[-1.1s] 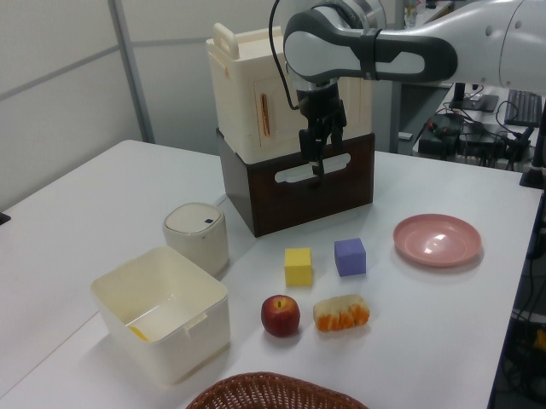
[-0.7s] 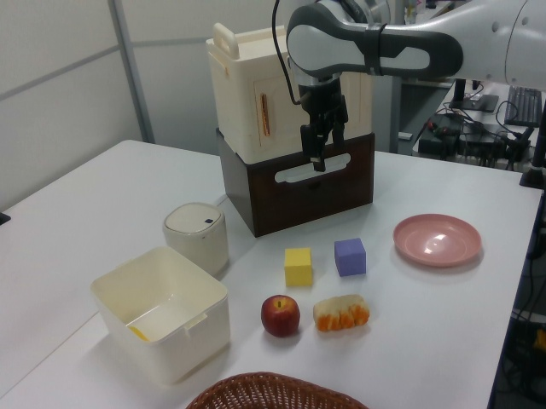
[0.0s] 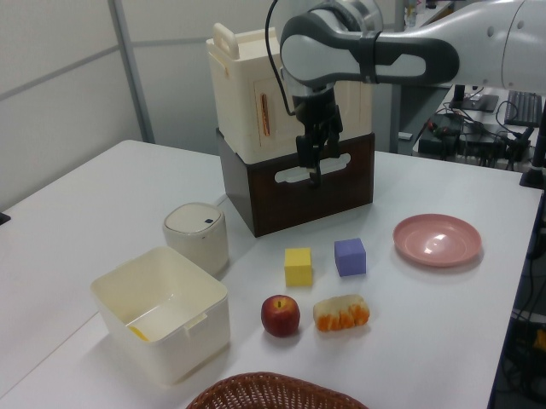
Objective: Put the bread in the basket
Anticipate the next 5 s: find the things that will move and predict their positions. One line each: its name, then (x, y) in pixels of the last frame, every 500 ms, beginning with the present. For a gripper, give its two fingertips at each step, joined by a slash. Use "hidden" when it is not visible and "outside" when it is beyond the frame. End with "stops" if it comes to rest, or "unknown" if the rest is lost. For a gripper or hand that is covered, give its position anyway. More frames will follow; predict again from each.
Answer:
toasted bread roll: (341, 313) (341, 313) (341, 313) (341, 313) (341, 313) (341, 313) (342, 313) (336, 299) (308, 335) (273, 396) (242, 393)
gripper: (333, 159)/(317, 182) (331, 182)/(316, 206) (329, 213)/(318, 238) (324, 238)/(314, 264) (340, 260)/(333, 287) (341, 294)/(337, 320) (342, 307)/(342, 312) (340, 286)/(339, 291) (309, 323)/(308, 327) (270, 369)/(265, 384) (270, 297)/(249, 337)

